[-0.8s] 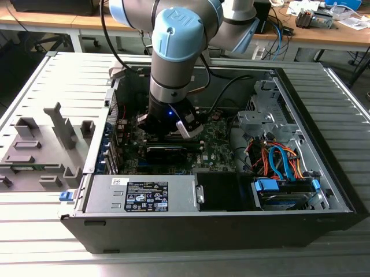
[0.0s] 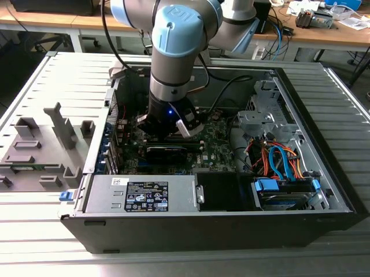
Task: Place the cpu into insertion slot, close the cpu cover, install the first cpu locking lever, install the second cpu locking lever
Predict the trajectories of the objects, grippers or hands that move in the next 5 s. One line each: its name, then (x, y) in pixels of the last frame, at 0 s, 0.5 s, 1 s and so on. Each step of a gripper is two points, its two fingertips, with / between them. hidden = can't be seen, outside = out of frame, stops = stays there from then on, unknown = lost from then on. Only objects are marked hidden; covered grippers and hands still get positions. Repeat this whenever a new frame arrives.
gripper: (161, 141)/(161, 141) (161, 139)/(161, 139) (161, 139)/(161, 139) (161, 138)/(161, 138) (161, 138)/(161, 138) (161, 137)/(161, 137) (161, 138)/(161, 138) (161, 139)/(161, 139) (161, 139)/(161, 139) (161, 137)/(161, 137) (167, 137)/(167, 137)

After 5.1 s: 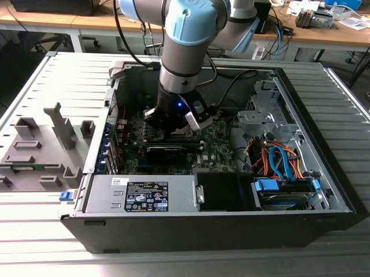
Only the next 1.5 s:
gripper: (169, 137)/(168, 137) (177, 137)/(176, 137) (180, 133)/(180, 133) (180, 127)/(180, 127)

